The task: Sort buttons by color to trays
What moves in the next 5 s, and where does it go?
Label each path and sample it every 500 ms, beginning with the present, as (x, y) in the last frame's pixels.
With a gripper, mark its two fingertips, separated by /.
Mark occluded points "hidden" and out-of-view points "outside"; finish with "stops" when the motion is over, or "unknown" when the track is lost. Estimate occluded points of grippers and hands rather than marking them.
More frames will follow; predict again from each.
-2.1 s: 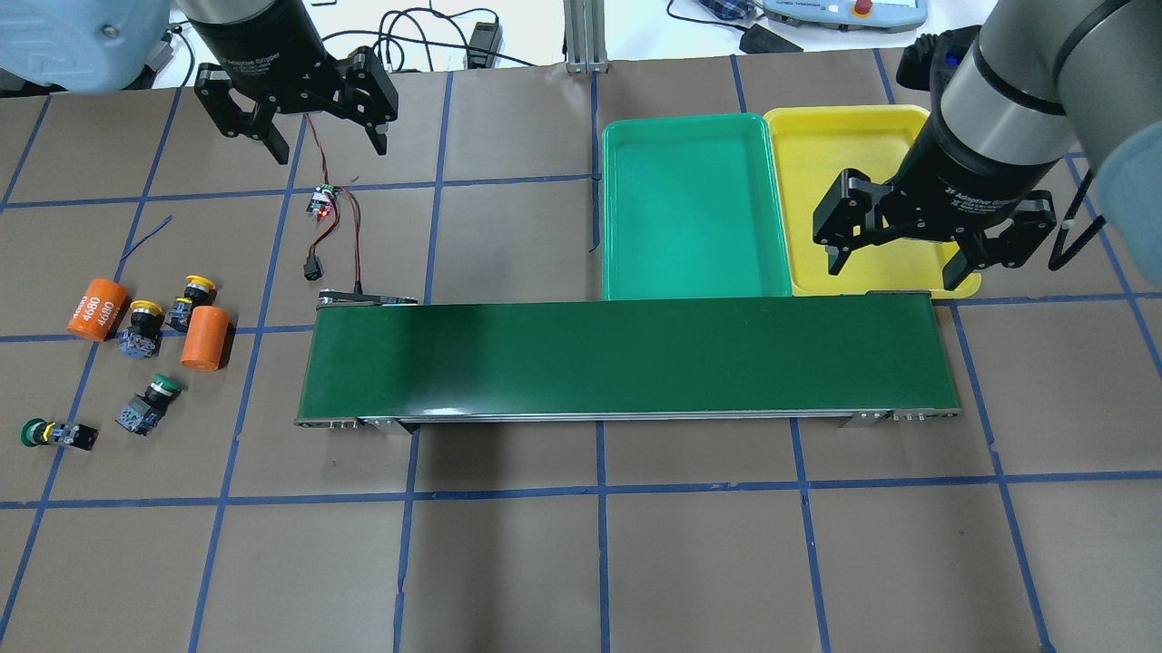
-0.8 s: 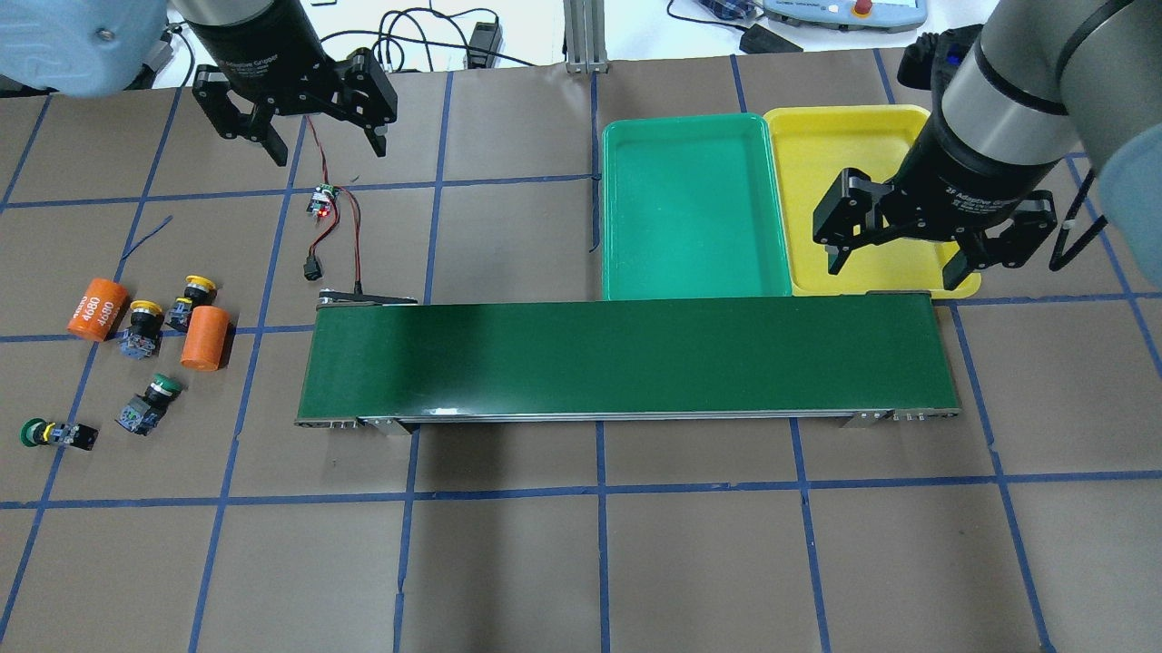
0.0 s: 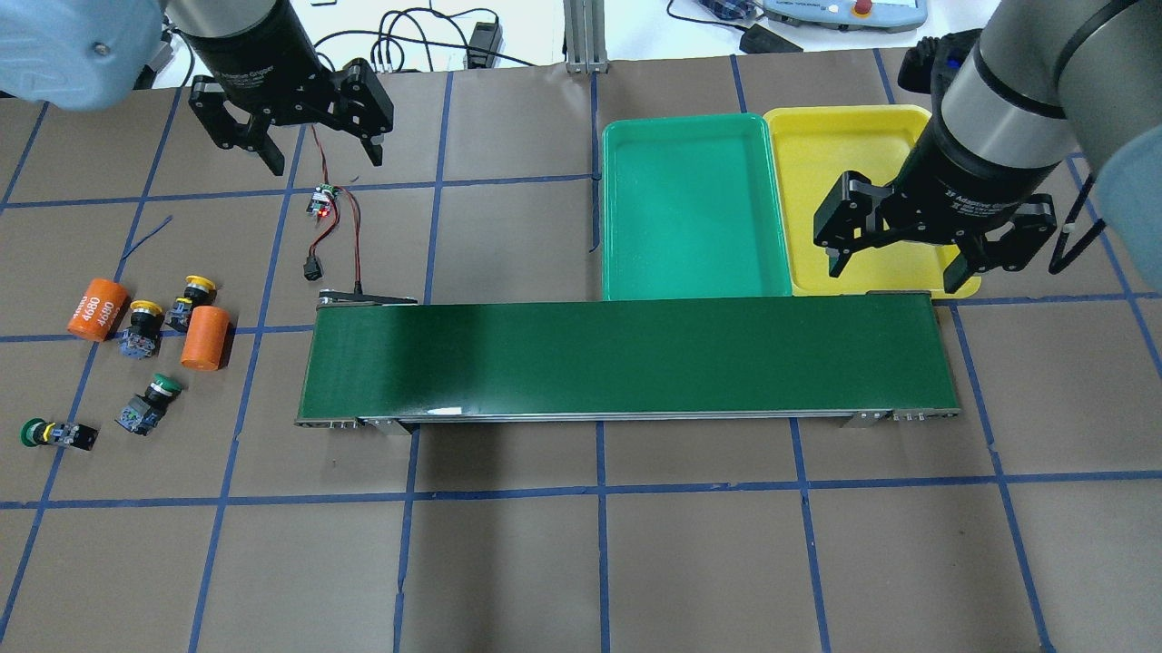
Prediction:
plain orange cylinder: (205, 337) (205, 337) (205, 337) (205, 337) (205, 337) (205, 337) (210, 336) (212, 302) (287, 260) (354, 292) (396, 344)
robot's left gripper: (285, 169)/(374, 159) (284, 169)/(374, 160) (275, 169)/(364, 160) (189, 182)/(270, 178) (150, 266)/(218, 269) (166, 349)/(227, 351) (192, 362)/(224, 362) (189, 332)/(222, 334) (261, 273)/(290, 289) (328, 290)/(337, 324) (372, 336)/(367, 373)

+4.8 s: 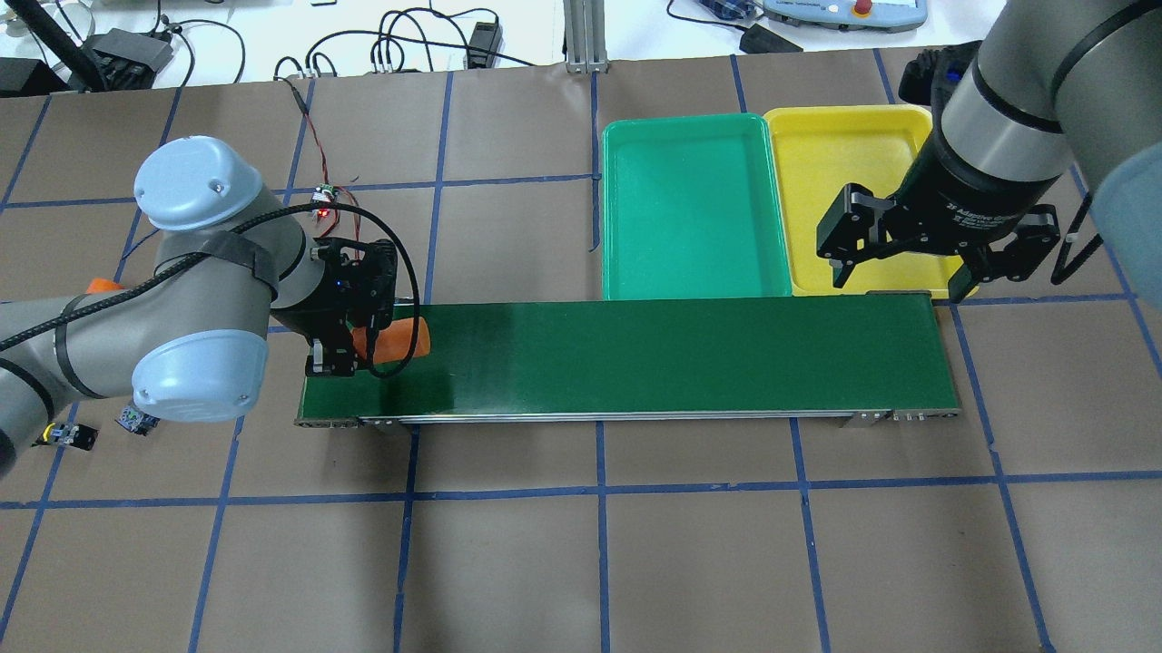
plain orange cylinder: (392, 341) (405, 351) (418, 357) (432, 356) (445, 352) (457, 350) (469, 349) (481, 348) (494, 347) (507, 346) (519, 346)
yellow push button: hidden hidden hidden (191, 303) (191, 302) (191, 298) (191, 294) (234, 261) (354, 263) (417, 339) (434, 349)
robot's left gripper: (364, 328)/(361, 364) (368, 316)/(364, 381) (276, 272)/(308, 331) (149, 295)/(204, 329) (145, 292)/(203, 305) (167, 304)/(217, 312) (185, 300)/(204, 306) (225, 260)/(242, 271) (340, 254)/(352, 274) (412, 326)/(416, 349) (420, 325)/(428, 376)

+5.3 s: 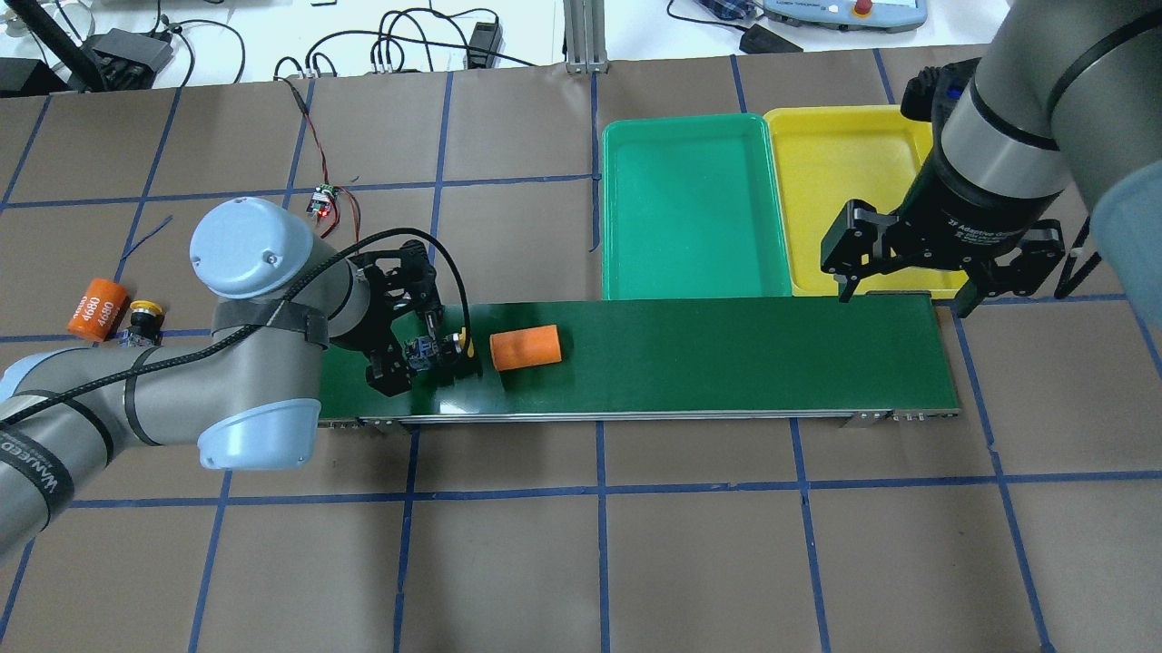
plain orange cylinder: (525, 346) (539, 346) (553, 346) (566, 346) (580, 346) (594, 346) (608, 346) (622, 345) (636, 345) (650, 345) (664, 345)
yellow push button: (439, 350) (453, 348) (466, 348) (479, 348) (492, 347) (505, 346) (519, 346) (533, 346) (547, 346) (561, 346) (575, 346)
green push button: hidden (149, 404) (149, 404) (149, 404) (151, 406) (200, 399) (283, 387) (365, 374) (407, 366) (417, 365) (432, 365)
robot's left gripper: (389, 308)/(408, 372) (236, 307)/(280, 354) (126, 360)/(179, 387) (116, 390)/(168, 410) (143, 407)/(171, 418) (159, 373)/(180, 385) (274, 297)/(287, 320) (370, 329)/(374, 357) (389, 331)/(396, 381) (307, 278)/(332, 341) (151, 296)/(195, 342)
robot's right gripper: (846, 293)/(953, 307) (845, 291)/(952, 306) (848, 277)/(952, 305) (847, 245)/(944, 288) (848, 237)/(929, 300) (852, 233)/(927, 303) (847, 232)/(917, 306) (815, 228)/(864, 312) (824, 236)/(871, 319) (841, 253)/(889, 335) (840, 255)/(888, 336)

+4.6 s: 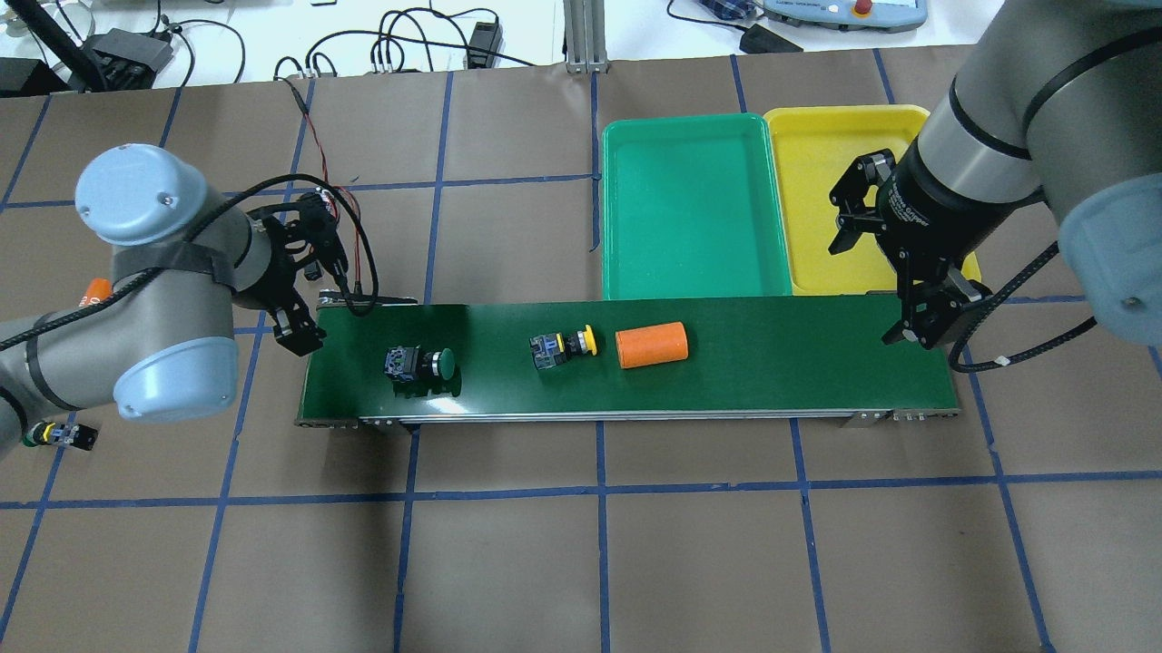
plain orange cylinder: (652, 345) (666, 345) (680, 345) (693, 343) (708, 343) (722, 343) (736, 343) (751, 343) (761, 343) hidden hidden
yellow push button: (563, 346) (577, 346) (591, 346) (604, 345) (619, 345) (633, 345) (647, 345) (662, 345) (675, 343) (691, 328) (734, 257)
green push button: (419, 365) (433, 365) (448, 364) (461, 363) (474, 363) (488, 363) (502, 363) (517, 363) (530, 362) (545, 361) (558, 361)
yellow push button: hidden hidden (142, 328) (142, 329) (156, 327) (238, 299) (320, 289) (398, 342) (407, 351) (420, 350) (433, 350)
robot's left gripper: (289, 275)/(316, 336) (136, 300)/(182, 343) (92, 310)/(149, 332) (110, 331)/(162, 342) (138, 339)/(159, 343) (192, 293)/(211, 302) (315, 298)/(329, 316) (386, 342)/(393, 365) (359, 312)/(379, 371) (196, 312)/(238, 362) (87, 349)/(133, 389)
robot's right gripper: (841, 253)/(889, 335) (839, 255)/(887, 337) (832, 261)/(878, 342) (796, 288)/(836, 366) (704, 297)/(740, 369) (661, 302)/(687, 370) (653, 294)/(668, 359) (652, 314)/(666, 376) (653, 325)/(665, 375) (657, 331)/(662, 353) (675, 268)/(682, 291)

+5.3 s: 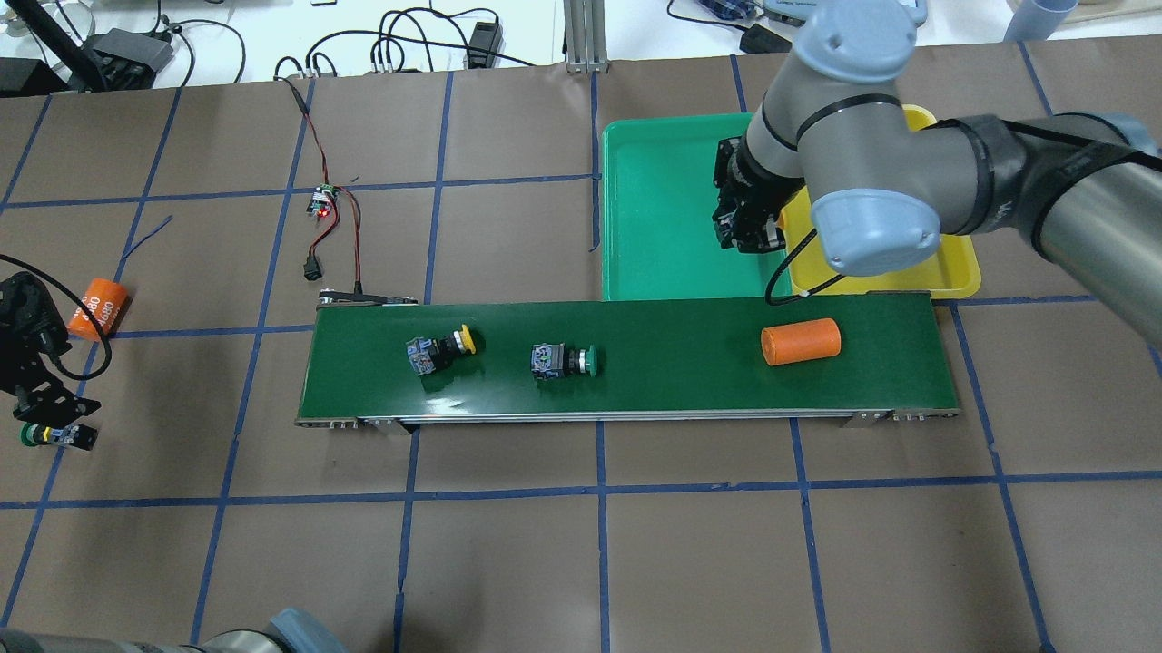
plain orange cylinder: (801, 341) (813, 341) (825, 341) (838, 341) (851, 339) (866, 339) (881, 339) (893, 339) (906, 337) (917, 337) (929, 337)
yellow push button: (755, 221) (808, 216) (860, 210) (858, 233) (857, 234) hidden hidden hidden hidden hidden hidden
green push button: (565, 361) (576, 361) (588, 361) (600, 361) (614, 359) (627, 359) (640, 359) (653, 359) (666, 359) (678, 359) (690, 358)
yellow push button: (439, 350) (452, 350) (464, 350) (477, 348) (489, 348) (501, 348) (515, 348) (528, 348) (539, 348) (551, 348) (563, 348)
green button with yellow ring: (58, 434) (58, 434) (58, 434) (56, 427) (130, 363) (245, 351) (366, 347) (387, 350) (406, 348) (418, 348) (429, 348)
robot's left gripper: (66, 354)/(95, 407) (61, 386)/(68, 447) (75, 398)/(81, 453) (82, 416)/(87, 444) (144, 360)/(147, 382) (305, 305)/(301, 329) (399, 333)/(396, 359) (366, 304)/(367, 366) (190, 300)/(215, 356) (80, 285)/(122, 320) (67, 290)/(113, 313)
robot's right gripper: (720, 220)/(728, 243) (805, 179)/(816, 200) (844, 200)/(856, 219) (849, 190)/(877, 237) (855, 189)/(895, 250) (816, 258)/(856, 328) (770, 295)/(803, 363) (725, 305)/(750, 370) (690, 308)/(708, 370) (683, 317)/(701, 378) (678, 328)/(696, 388)

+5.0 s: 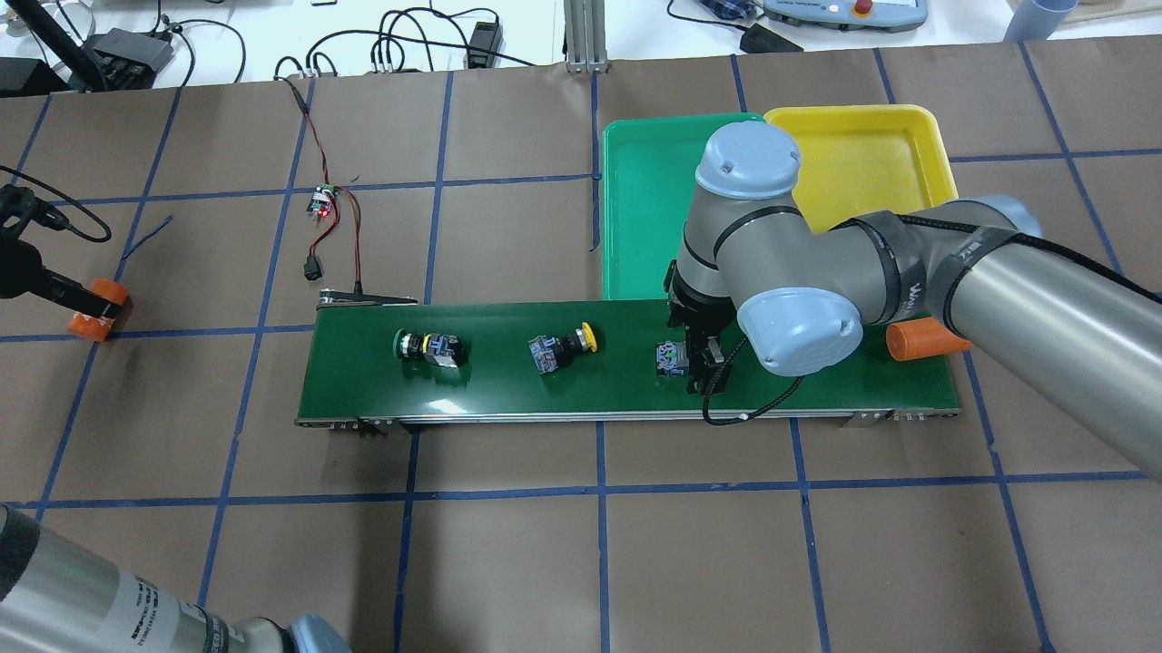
plain orange cylinder: (928, 337) (943, 332) (964, 326) (991, 333) (1009, 353) (1020, 370) (1027, 380) stops
green push button: (690, 359) (700, 335) (714, 287) (730, 228) (730, 240) (728, 243) (728, 243) hidden hidden hidden hidden
yellow push button: (563, 348) (575, 347) (587, 346) (599, 346) (611, 346) (623, 346) (636, 346) (650, 346) (664, 345) (676, 345) (690, 345)
green button with yellow ring: (429, 348) (441, 348) (453, 348) (466, 348) (477, 348) (489, 348) (502, 348) (515, 347) (528, 347) (541, 346) (554, 346)
orange cylinder marked 4680: (98, 308) (95, 308) (129, 298) (253, 300) (351, 324) (400, 346) (413, 354) (425, 355) (438, 355) (450, 355) (465, 355)
robot's left gripper: (66, 288)/(112, 311) (87, 311)/(110, 324) (117, 293)/(131, 313) (257, 298)/(260, 327) (353, 317)/(351, 351) (399, 319)/(402, 370) (383, 273)/(391, 340) (341, 207)/(366, 276) (286, 169)/(347, 222) (264, 188)/(349, 201) (266, 213)/(356, 204)
robot's right gripper: (678, 327)/(696, 387) (682, 343)/(691, 372) (698, 275)/(706, 303) (709, 210)/(718, 235) (723, 200)/(736, 237) (742, 195)/(767, 256) (757, 246)/(788, 309) (737, 289)/(768, 350) (702, 297)/(728, 356) (683, 310)/(707, 368) (680, 310)/(703, 367)

